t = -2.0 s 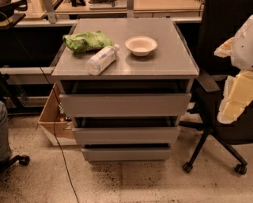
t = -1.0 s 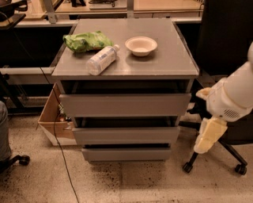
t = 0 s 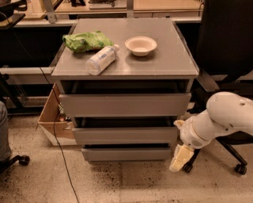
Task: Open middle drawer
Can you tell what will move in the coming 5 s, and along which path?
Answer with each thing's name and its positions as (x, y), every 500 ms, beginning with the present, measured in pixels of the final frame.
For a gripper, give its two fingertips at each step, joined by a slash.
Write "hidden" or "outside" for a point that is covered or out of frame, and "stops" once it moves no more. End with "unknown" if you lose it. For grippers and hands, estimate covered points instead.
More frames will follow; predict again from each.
gray cabinet drawer: (126, 128) (126, 128) (126, 128) (126, 128) (126, 128) (126, 128) (126, 128) (126, 128) (126, 129) (126, 133) (126, 138)
robot gripper: (175, 123)/(173, 169) (172, 125)/(170, 170) (164, 132)/(161, 174) (158, 132)/(154, 171) (154, 130)/(149, 165) (152, 125)/(146, 159) (152, 121)/(145, 153) (149, 123)/(143, 152) (149, 126)/(143, 151) (147, 134)/(144, 146) (144, 143)/(144, 151)

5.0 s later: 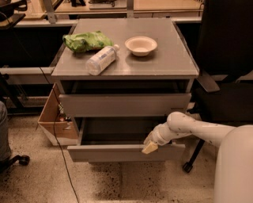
gray cabinet drawer: (126, 138) (126, 139) (126, 139) (126, 139) (126, 139) (126, 139) (126, 139) (126, 139) (126, 140) (126, 141) (126, 145)
robot gripper: (144, 143)/(144, 151) (146, 145)/(146, 174) (146, 158)/(148, 201) (145, 165)/(150, 201) (145, 162)/(151, 201) (146, 153)/(148, 193) (144, 144)/(145, 183) (144, 138)/(145, 176) (144, 142)/(144, 177) (145, 146)/(145, 178) (144, 149)/(146, 181)

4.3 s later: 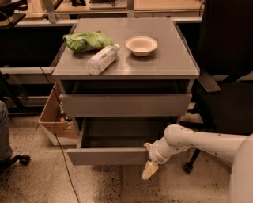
gray cabinet drawer: (126, 140) (126, 144) (126, 148) (126, 150) (126, 150) (126, 151) (126, 151) (126, 151) (126, 154) (126, 157) (126, 158)
robot gripper: (145, 145)/(144, 178) (145, 148)/(145, 180) (144, 152)/(147, 182) (144, 153)/(147, 181) (143, 150)/(144, 171) (143, 155)/(144, 170) (143, 161)/(143, 168) (143, 165)/(143, 168) (144, 167)/(145, 170) (146, 169)/(147, 172) (153, 160)/(153, 163)

